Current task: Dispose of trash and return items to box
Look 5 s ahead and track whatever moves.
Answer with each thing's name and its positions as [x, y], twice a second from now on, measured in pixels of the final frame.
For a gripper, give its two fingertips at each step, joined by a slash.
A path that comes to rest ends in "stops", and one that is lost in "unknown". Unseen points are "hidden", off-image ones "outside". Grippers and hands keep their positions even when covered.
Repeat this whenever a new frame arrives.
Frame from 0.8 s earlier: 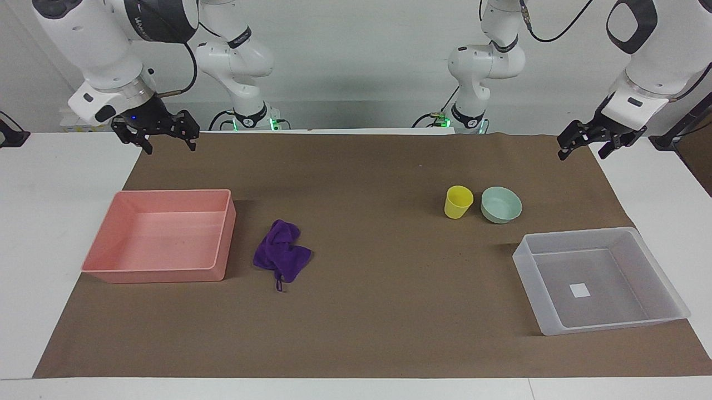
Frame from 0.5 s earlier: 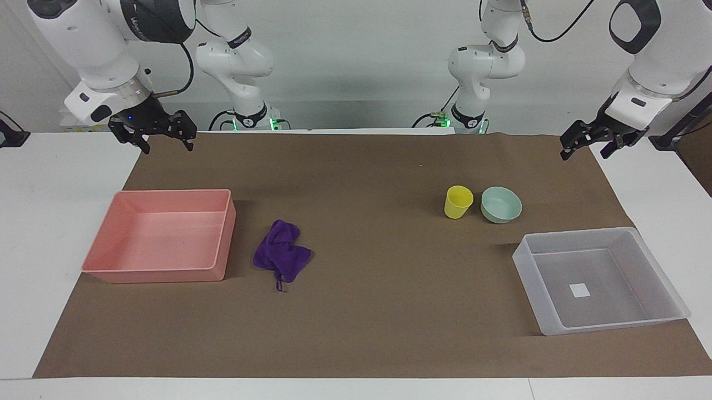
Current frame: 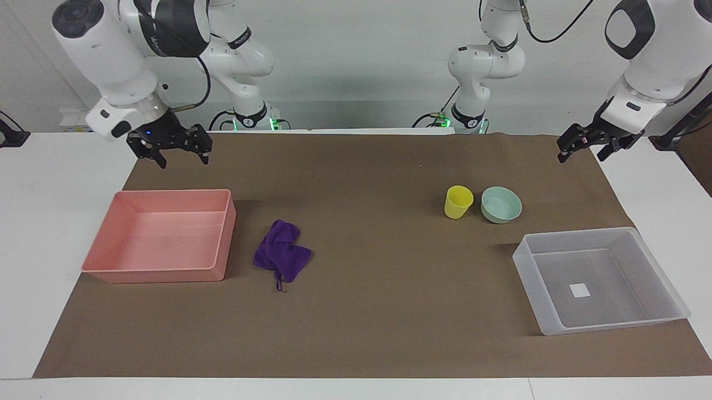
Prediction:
purple cloth: [283, 251] [283, 252] [282, 253] [273, 246] [235, 219] [187, 207] [173, 217] [182, 232] stops
pale green bowl: [501, 204] [501, 204] [503, 203] [530, 201] [573, 242] [577, 277] [572, 283] stops
yellow cup: [458, 202] [458, 202] [458, 202] [458, 202] [458, 202] [458, 202] [458, 202] [458, 202] [457, 203] [475, 200] [536, 211]
robot's left gripper: [562, 163]/[598, 161] [510, 196]/[538, 194] [510, 208]/[516, 208] [553, 189]/[554, 189] [585, 246]/[585, 246] [592, 276]/[593, 276] [592, 264]/[608, 260] [500, 189]/[530, 185] [453, 195]/[476, 191] [470, 204]/[471, 204] [565, 201]/[566, 201]
robot's right gripper: [174, 172]/[212, 168] [251, 234]/[285, 228] [272, 259]/[292, 255] [273, 251]/[278, 250] [232, 222]/[237, 222] [172, 208]/[178, 208] [168, 222]/[172, 222] [167, 228]/[178, 228] [152, 216]/[184, 215] [173, 178]/[210, 175] [169, 145]/[209, 141]

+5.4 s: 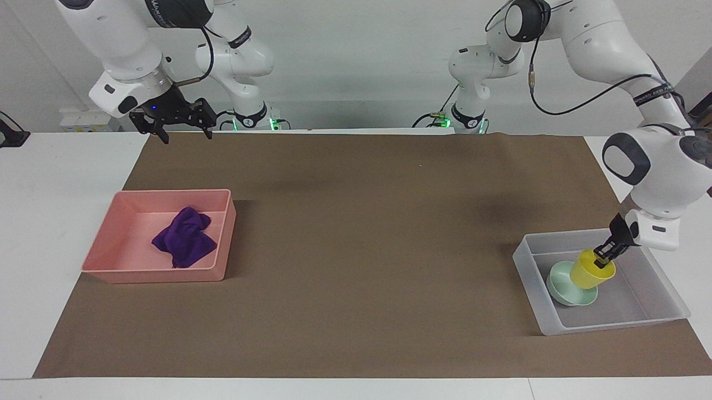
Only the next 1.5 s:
yellow cup: [591, 269] [577, 280] stops
robot's left gripper: [601, 265]/[602, 265] [587, 276]/[588, 275] [582, 256]/[603, 247] [569, 172]/[604, 169]

